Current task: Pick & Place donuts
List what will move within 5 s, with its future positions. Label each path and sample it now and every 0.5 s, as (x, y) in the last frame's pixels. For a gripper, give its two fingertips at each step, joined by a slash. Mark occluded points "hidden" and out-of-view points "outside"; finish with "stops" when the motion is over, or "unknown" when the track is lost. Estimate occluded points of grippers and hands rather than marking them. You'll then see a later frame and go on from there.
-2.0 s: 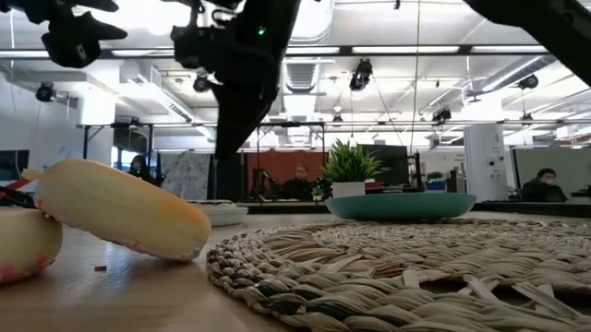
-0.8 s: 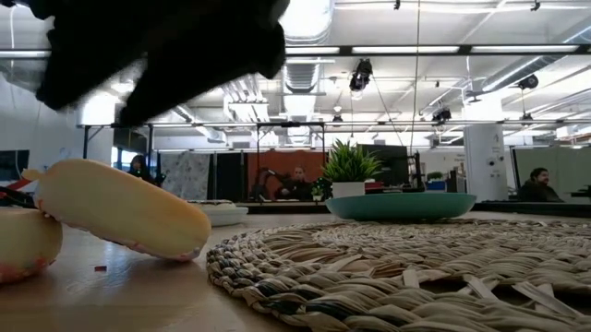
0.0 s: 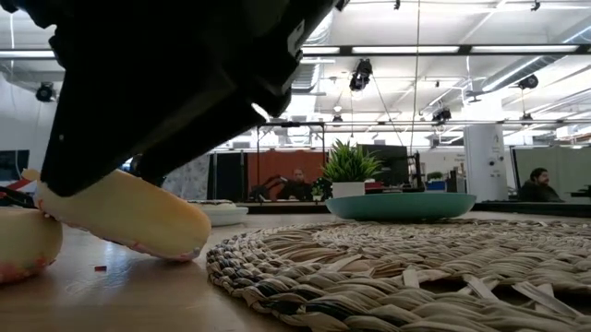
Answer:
purple frosted donut: (122, 210) (120, 216) (144, 177) (131, 135) (183, 151) (176, 175) (172, 171) (172, 148) (171, 125) (174, 112) (170, 108)
white plate: (179, 217) (179, 217) (179, 217) (179, 217) (179, 217) (182, 217) (188, 217) (196, 217) (204, 217) stops
white donut with chocolate drizzle: (206, 207) (206, 207) (206, 207) (206, 207) (206, 207) (210, 207) (216, 207) (225, 207) (233, 207) stops
robot's left gripper: (131, 41)/(125, 21) (131, 42)/(125, 22) (122, 45)/(116, 25) (113, 33)/(108, 16) (116, 73)/(112, 61) (129, 104)/(128, 97) (133, 104)/(134, 97) (134, 103)/(136, 97) (138, 89)/(144, 85) (137, 95)/(146, 92) (150, 109)/(161, 107)
robot's right gripper: (55, 187)/(140, 177) (76, 224)/(138, 208) (115, 160)/(126, 163) (123, 115)/(125, 118) (176, 134)/(177, 136) (165, 151)/(166, 156) (175, 162)/(183, 175) (176, 138)/(180, 145) (174, 104)/(174, 106) (180, 99)/(180, 100) (172, 94)/(173, 95)

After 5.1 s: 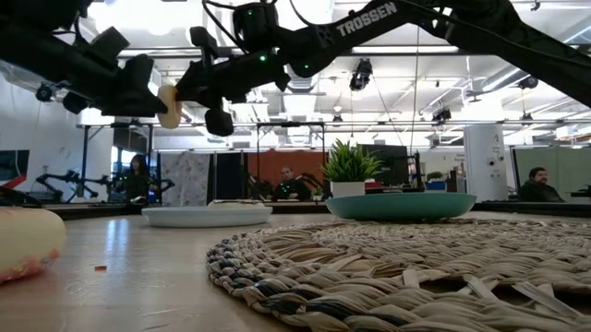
purple frosted donut: (169, 107) (169, 105) (170, 105) (170, 108) (170, 110) (178, 133) (191, 170) (192, 199) (196, 200) (190, 204) (185, 208)
robot's left gripper: (154, 110)/(164, 107) (159, 111)/(170, 110) (165, 113)/(176, 112) (161, 107)/(172, 107) (165, 108)/(167, 108) (166, 126)/(166, 126) (180, 170)/(180, 171) (179, 200)/(178, 200) (181, 204)/(180, 205) (169, 193)/(158, 204) (152, 151)/(143, 150)
robot's right gripper: (173, 94)/(173, 96) (171, 93)/(171, 94) (171, 93)/(171, 94) (172, 94)/(172, 96) (171, 97)/(172, 103) (200, 115)/(216, 134) (253, 70)/(270, 85) (258, 67)/(275, 81) (257, 66)/(274, 80) (257, 67)/(274, 81) (246, 60)/(262, 79)

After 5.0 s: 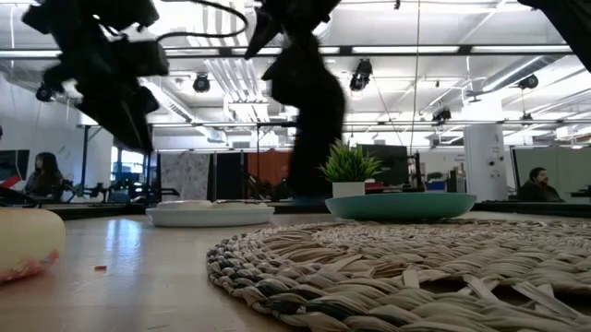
pink frosted donut: (13, 244) (13, 244) (13, 244) (13, 244) (13, 244) (55, 219) (126, 176) (196, 133) (243, 98) (266, 76) (263, 71)
robot's left gripper: (152, 151)/(143, 150) (125, 119)/(114, 110) (131, 113)/(120, 103) (137, 115)/(130, 105) (136, 116)/(131, 105) (137, 116)/(133, 105) (140, 116)/(136, 106) (139, 115)/(135, 106) (193, 60)/(194, 56) (229, 65)/(235, 69) (245, 61)/(254, 64)
robot's right gripper: (246, 60)/(262, 79) (225, 5)/(235, 35) (193, 5)/(174, 39) outside outside outside (27, 232)/(35, 233) (189, 136)/(190, 137) (242, 50)/(243, 52) (273, 63)/(273, 64) (263, 50)/(263, 51)

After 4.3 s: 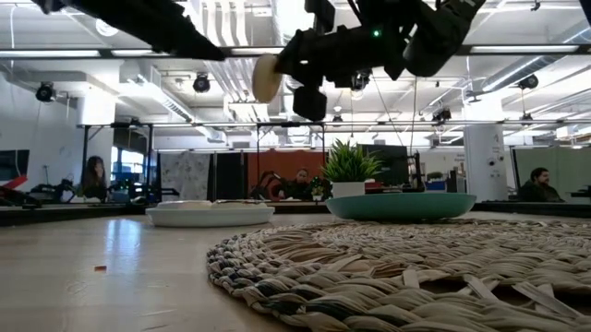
pink frosted donut: (267, 78) (264, 73) (262, 68) (259, 64) (259, 64) (258, 65) (250, 80) (231, 115) (213, 151) (205, 170) (204, 179)
robot's left gripper: (218, 52)/(223, 54) (242, 60)/(251, 63) (244, 62)/(254, 65) (241, 65)/(251, 67) (250, 72)/(260, 74) (248, 69)/(258, 72) (252, 75)/(252, 76) (235, 108)/(235, 108) (192, 160)/(191, 160) (190, 187)/(189, 188) (190, 188)/(189, 189)
robot's right gripper: (271, 67)/(271, 69) (266, 49)/(266, 50) (263, 52)/(263, 53) (264, 54)/(264, 55) (263, 53)/(263, 54) (260, 50)/(260, 51) (259, 55)/(259, 65) (290, 46)/(298, 68) (343, 32)/(353, 49) (338, 43)/(350, 60) (338, 45)/(349, 61)

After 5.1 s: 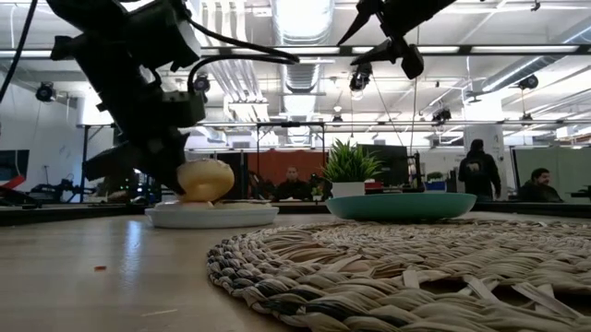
pink frosted donut: (204, 181) (203, 185) (201, 189) stops
robot's left gripper: (188, 190)/(187, 191) (194, 176)/(185, 185) (179, 179)/(167, 187) (164, 177)/(152, 185) (145, 135)/(134, 134) (153, 99)/(147, 83) (160, 47)/(150, 25) (156, 69)/(149, 53) (144, 103)/(136, 87) (151, 121)/(146, 108) (145, 115)/(138, 101)
robot's right gripper: (337, 47)/(348, 63) (335, 52)/(346, 68) (335, 52)/(346, 68) (334, 54)/(346, 70) (330, 52)/(341, 70) (320, 15)/(325, 41) (377, 1)/(369, 29) (422, 16)/(412, 42) (428, 36)/(419, 62) stops

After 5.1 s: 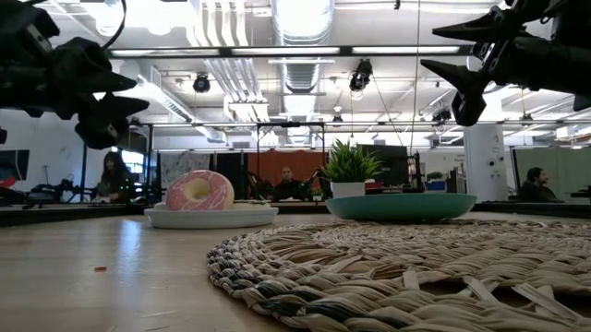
robot's left gripper: (142, 114)/(134, 100) (144, 93)/(135, 83) (148, 96)/(141, 88) stops
robot's right gripper: (427, 36)/(418, 62) (427, 36)/(418, 62) (427, 36)/(418, 62) (427, 36)/(418, 62) (440, 25)/(427, 54) (465, 10)/(445, 36) (495, 6)/(469, 29) (499, 31)/(475, 51) (495, 56)/(473, 73) (487, 64)/(468, 78) (487, 66)/(468, 80)

